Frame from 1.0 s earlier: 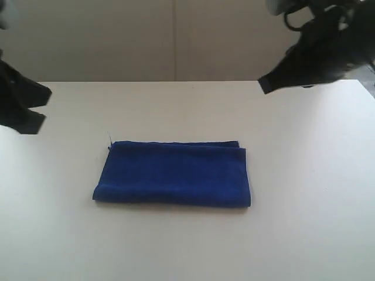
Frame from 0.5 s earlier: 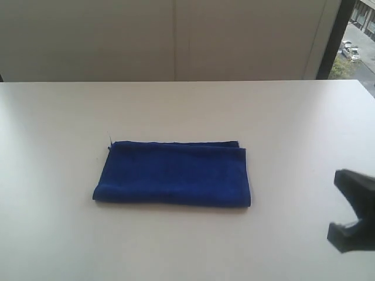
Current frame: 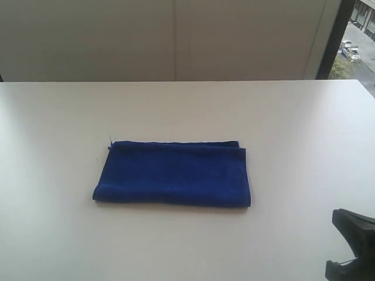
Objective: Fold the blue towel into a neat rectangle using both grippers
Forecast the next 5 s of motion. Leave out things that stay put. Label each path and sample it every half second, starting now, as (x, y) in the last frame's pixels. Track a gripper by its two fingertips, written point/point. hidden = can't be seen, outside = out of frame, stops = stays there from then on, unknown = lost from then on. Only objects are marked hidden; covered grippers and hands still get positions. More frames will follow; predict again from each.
robot's right gripper: (336, 216)/(336, 216) (336, 216)/(336, 216) (349, 238)/(349, 238) outside outside outside stops

